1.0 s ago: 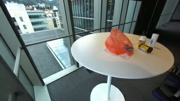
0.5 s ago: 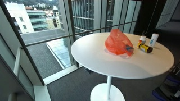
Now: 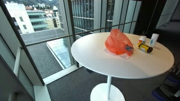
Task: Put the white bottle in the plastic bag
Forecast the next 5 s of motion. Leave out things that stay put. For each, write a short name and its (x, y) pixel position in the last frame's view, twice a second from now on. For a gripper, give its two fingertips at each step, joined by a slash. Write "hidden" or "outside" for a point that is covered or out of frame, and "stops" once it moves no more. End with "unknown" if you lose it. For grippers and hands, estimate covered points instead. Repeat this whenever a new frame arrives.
white bottle with orange label: (142, 41) (142, 41) (142, 41) (142, 41) (142, 41) (142, 41) (142, 41) (142, 41) (141, 40) (140, 39) (135, 37)
gripper: outside (161, 16)/(154, 17) (156, 28)/(148, 29) (157, 30)/(148, 32) (155, 30)/(146, 32) (153, 31)/(144, 32) (148, 34)/(140, 35) (147, 36)/(139, 38) (145, 38)/(141, 39) (144, 35)/(140, 35) (140, 30)/(136, 31)

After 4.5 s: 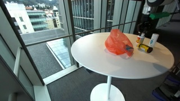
white bottle with orange label: (140, 39) (135, 37) (131, 36) (126, 35) (121, 42) (120, 45) stops
gripper: (144, 35)/(140, 36) (140, 30)/(136, 31) (135, 28)/(131, 29) (129, 30)/(126, 31) (124, 36)/(120, 37) (122, 40)/(119, 41) (124, 36)/(119, 39) (134, 29)/(129, 32) (148, 23)/(143, 25) (161, 12)/(156, 14) (166, 8)/(161, 10)

